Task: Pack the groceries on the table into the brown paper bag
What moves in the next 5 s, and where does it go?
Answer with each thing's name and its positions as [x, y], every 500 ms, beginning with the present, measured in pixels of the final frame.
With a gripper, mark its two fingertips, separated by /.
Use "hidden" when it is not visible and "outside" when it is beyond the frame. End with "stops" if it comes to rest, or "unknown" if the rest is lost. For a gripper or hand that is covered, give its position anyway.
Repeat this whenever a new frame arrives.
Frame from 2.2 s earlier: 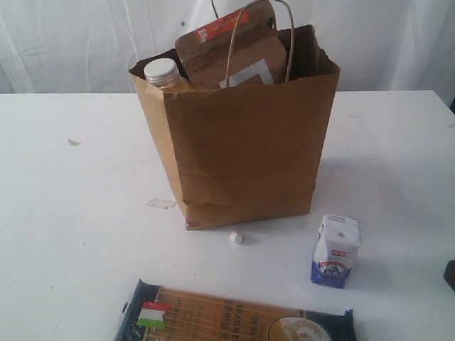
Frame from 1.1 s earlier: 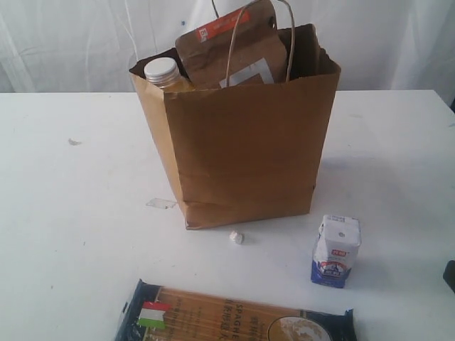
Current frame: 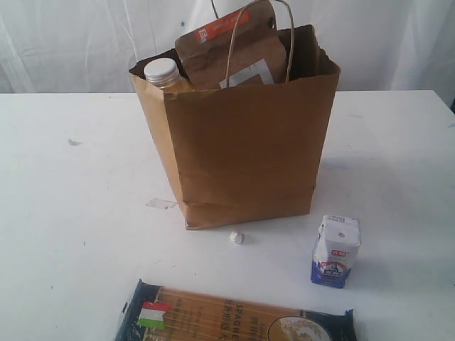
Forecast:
robot's right gripper: outside outside [356, 156]/[364, 149] [248, 237]/[270, 210] [226, 244]/[249, 218] [228, 252]/[250, 228] [228, 246]/[235, 237] [275, 162]/[282, 155] [334, 29]/[343, 24] [304, 44]/[337, 26] [407, 96]/outside

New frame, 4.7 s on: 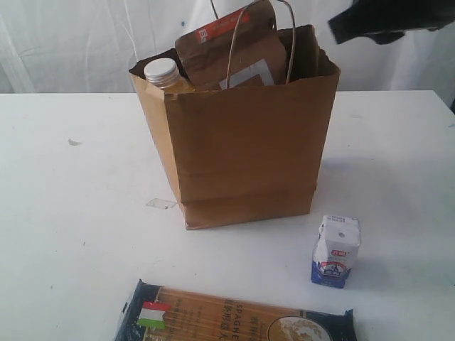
blue and white milk carton: [336, 251] [336, 251] [336, 251] [336, 251] [335, 252] [342, 235] [369, 131] [359, 12] [320, 29] [321, 44] [317, 66]
robot's right gripper: [350, 23]/[390, 4] [385, 175]/[440, 140] [331, 232]/[362, 192] [329, 252]/[348, 208] [325, 266]/[340, 225] [326, 255]/[343, 225] [368, 113]/[406, 85] outside [295, 4]/outside [300, 29]/[335, 7] [291, 55]/[323, 33]

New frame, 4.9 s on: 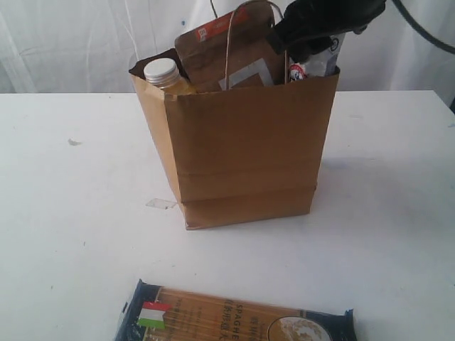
blue and white milk carton: [315, 60] [323, 92] [323, 97] [320, 95] [319, 95] [319, 95] [319, 95] [319, 95] [319, 95] hidden hidden
spaghetti packet: [235, 323] [235, 323] [235, 323] [235, 323] [235, 323] [235, 323] [235, 323] [235, 323] [233, 327] [248, 251] [274, 121]
robot's right gripper: [292, 54]/[324, 33] [289, 51]/[324, 27] [288, 47]/[324, 23] outside outside [340, 209]/[365, 169] [249, 329]/[266, 260] outside/[200, 291] outside/[194, 317] [160, 306]/[177, 275] [262, 111]/[295, 87]

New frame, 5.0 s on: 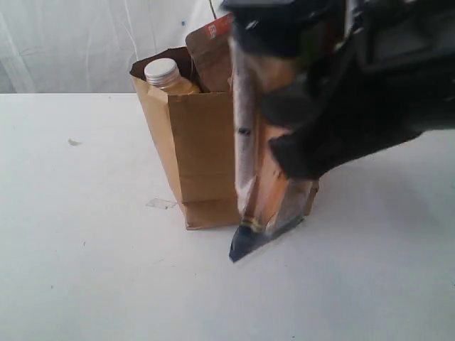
blue and white milk carton: hidden [319, 95] [319, 95] [319, 95] [319, 95] [320, 96] [321, 97] [322, 100] [323, 103] [322, 105] [318, 114]
spaghetti packet: [274, 121] [398, 21] [373, 14] [348, 7] [310, 6] [279, 16] [265, 40] [258, 59] [252, 72] [251, 76] [242, 84]
brown pouch with orange label: [241, 63] [241, 63] [241, 63] [241, 63] [241, 64] [241, 65] [234, 66] [231, 68] [230, 70] [229, 70] [223, 70]
robot's right gripper: [262, 111]/[295, 87] outside outside outside outside outside outside [227, 15]/[259, 3] [229, 43]/[259, 31] [217, 51]/[245, 37] [214, 54]/[242, 40]

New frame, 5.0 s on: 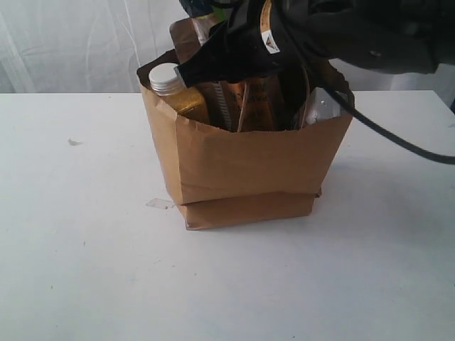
blue and white milk carton: [318, 114] [318, 114] [321, 99] hidden hidden hidden hidden hidden hidden hidden hidden
spaghetti packet: [242, 84] [243, 82] [255, 53] [283, 33] [310, 20] [326, 17] [311, 17] [285, 23] [275, 30] [265, 38] [262, 39]
brown paper bag: [245, 143] [245, 143] [243, 138] [246, 138] [247, 138] [248, 137] [247, 136] [243, 136] [238, 136] [233, 136] [232, 136]
brown pouch with orange label: [223, 70] [223, 70] [219, 65] [222, 64] [224, 64] [226, 63] [225, 62] [219, 63] [211, 68] [203, 72] [201, 72]
robot's right gripper: [214, 54]/[242, 40] [217, 46]/[244, 32] [229, 10]/outside outside outside outside outside outside outside outside outside

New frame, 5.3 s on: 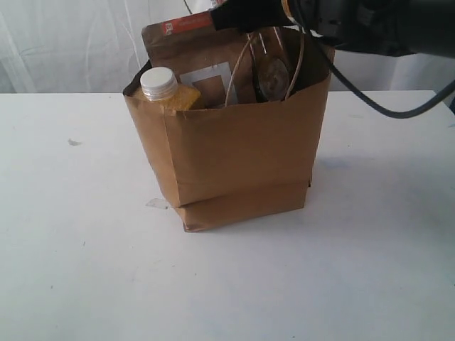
spaghetti packet: [262, 39] [244, 37] [238, 37] stops
brown pouch with orange label: [201, 70] [196, 66] stops
robot's right gripper: outside outside [253, 10]/outside [258, 11]/outside outside outside outside [405, 22]/[406, 22] outside outside outside

